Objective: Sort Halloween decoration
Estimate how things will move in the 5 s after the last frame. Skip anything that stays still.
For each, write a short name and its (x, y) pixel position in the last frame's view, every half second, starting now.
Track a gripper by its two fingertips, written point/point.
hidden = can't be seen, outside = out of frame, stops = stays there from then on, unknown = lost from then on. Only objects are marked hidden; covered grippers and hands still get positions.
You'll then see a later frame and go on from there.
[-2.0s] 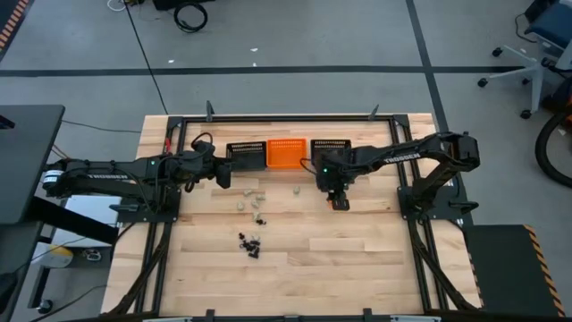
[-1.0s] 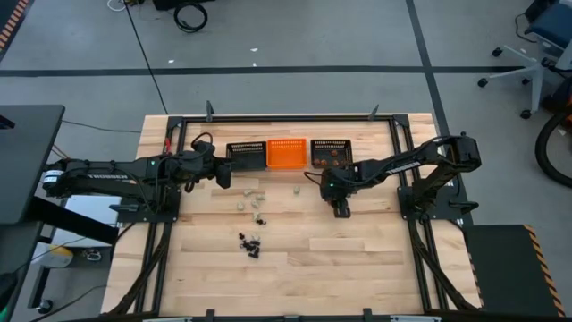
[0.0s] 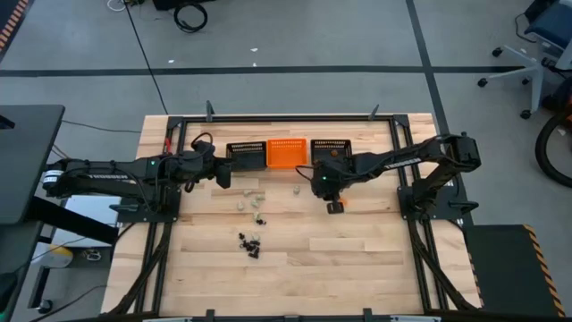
robot's right gripper: (319, 197)/(317, 191) (318, 162)/(318, 157) (325, 150)/(326, 145) (333, 154)/(335, 150) (333, 156)/(336, 148) (329, 149)/(332, 141) (325, 165)/(326, 156) (332, 182)/(334, 174) (338, 194)/(342, 187) (335, 202)/(340, 193) (336, 201)/(341, 193)

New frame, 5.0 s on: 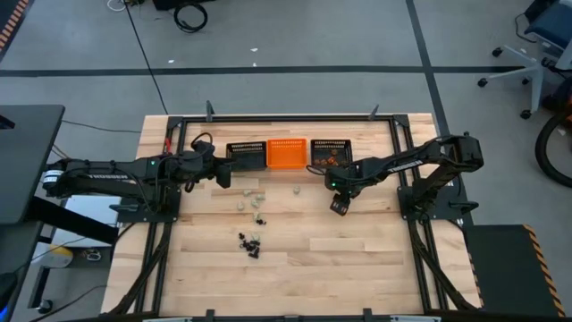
robot's left gripper: (233, 160)/(238, 164) (233, 160)/(238, 164) (233, 160)/(238, 164) (233, 160)/(238, 164) (233, 160)/(238, 164) (233, 160)/(238, 164) (233, 160)/(238, 164) (233, 160)/(238, 164) (234, 179)/(238, 184) (236, 195)/(240, 202) (242, 191)/(247, 197)
robot's right gripper: (336, 201)/(341, 193) (336, 198)/(338, 194) (333, 197)/(334, 193) (325, 178)/(327, 174) (327, 159)/(329, 155) (331, 155)/(333, 151) (332, 160)/(334, 154) (329, 158)/(332, 151) (324, 177)/(326, 169) (327, 172)/(330, 163) (328, 172)/(332, 164)

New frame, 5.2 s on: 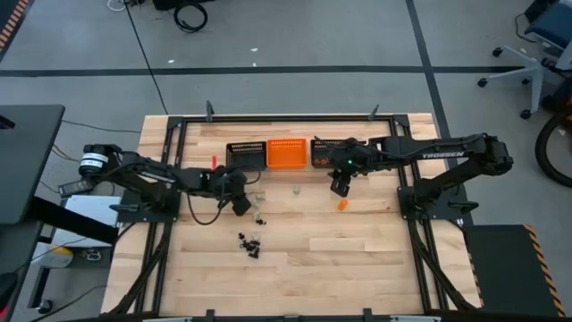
small pale skull decoration: (248, 192) hidden hidden hidden hidden hidden hidden hidden hidden (256, 158) (256, 158)
robot's left gripper: (242, 188)/(247, 194) (246, 187)/(251, 196) (248, 187)/(252, 195) (249, 191)/(250, 195) (251, 192)/(252, 195) (252, 180)/(254, 184) (251, 159)/(253, 162) (250, 149)/(252, 152) (250, 155)/(253, 157) (252, 155)/(258, 162) (263, 178)/(266, 186)
robot's right gripper: (328, 174)/(331, 166) (328, 174)/(331, 166) (328, 173)/(331, 165) (328, 171)/(331, 163) (327, 170)/(331, 161) (326, 167)/(330, 159) (323, 165)/(327, 156) (319, 163)/(324, 155) stops

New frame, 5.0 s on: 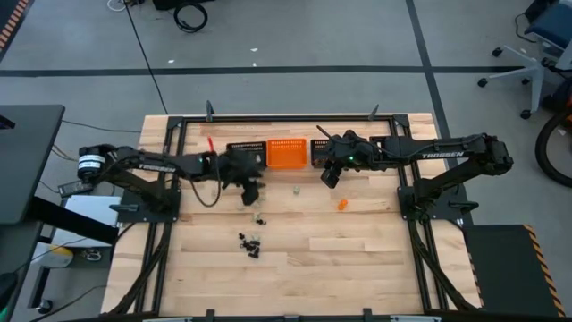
small pale skull decoration: (260, 198) hidden hidden hidden hidden hidden hidden hidden hidden hidden (249, 159)
robot's left gripper: (263, 178)/(266, 186) (263, 190)/(265, 200) (262, 192)/(264, 201) (262, 197)/(263, 200) (266, 191)/(267, 195) (255, 156)/(257, 160) (245, 150)/(247, 154) (251, 145)/(256, 154) (263, 166)/(266, 175) (252, 195)/(255, 205) (246, 203)/(248, 213)
robot's right gripper: (318, 161)/(323, 153) (317, 167)/(321, 158) (317, 170)/(321, 161) (317, 170)/(320, 161) (317, 170)/(320, 161) (324, 167)/(328, 158) (324, 160)/(329, 152) (324, 159)/(329, 151) (322, 167)/(327, 159) (321, 174)/(325, 166) (318, 173)/(321, 164)

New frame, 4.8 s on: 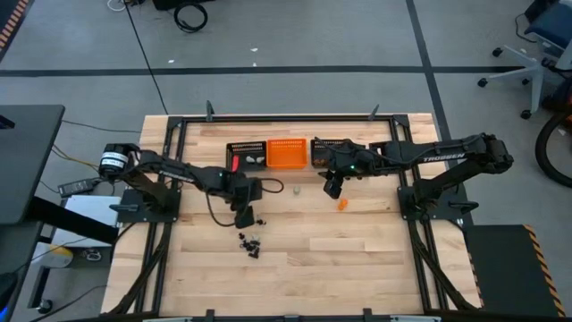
robot's left gripper: (250, 202)/(252, 212) (247, 203)/(249, 213) (247, 204)/(248, 211) (247, 206)/(248, 210) (251, 180)/(253, 184) (247, 153)/(250, 157) (245, 156)/(248, 159) (241, 155)/(248, 162) (249, 176)/(252, 186) (247, 206)/(251, 215) (241, 205)/(245, 215)
robot's right gripper: (319, 174)/(322, 165) (318, 172)/(322, 164) (318, 170)/(321, 162) (317, 170)/(321, 161) (317, 170)/(321, 161) (316, 170)/(320, 161) (313, 173)/(316, 164) (312, 172)/(316, 163) (312, 174)/(315, 166) (308, 186)/(310, 176) (307, 187)/(310, 178)

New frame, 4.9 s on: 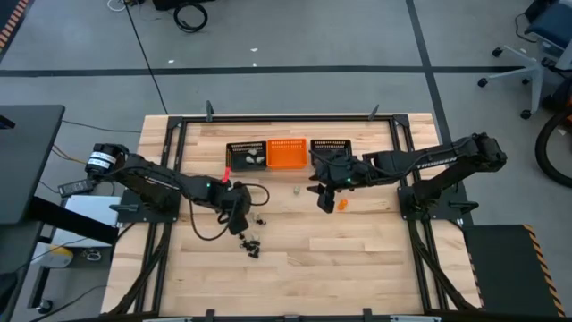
robot's left gripper: (239, 205)/(243, 214) (260, 208)/(263, 218) (256, 212)/(260, 222) (255, 213)/(257, 220) (256, 215)/(257, 218) (253, 213)/(255, 216) (261, 194)/(262, 195) (260, 204)/(261, 211) (260, 215)/(261, 226) (262, 219)/(262, 222) (263, 213)/(263, 214)

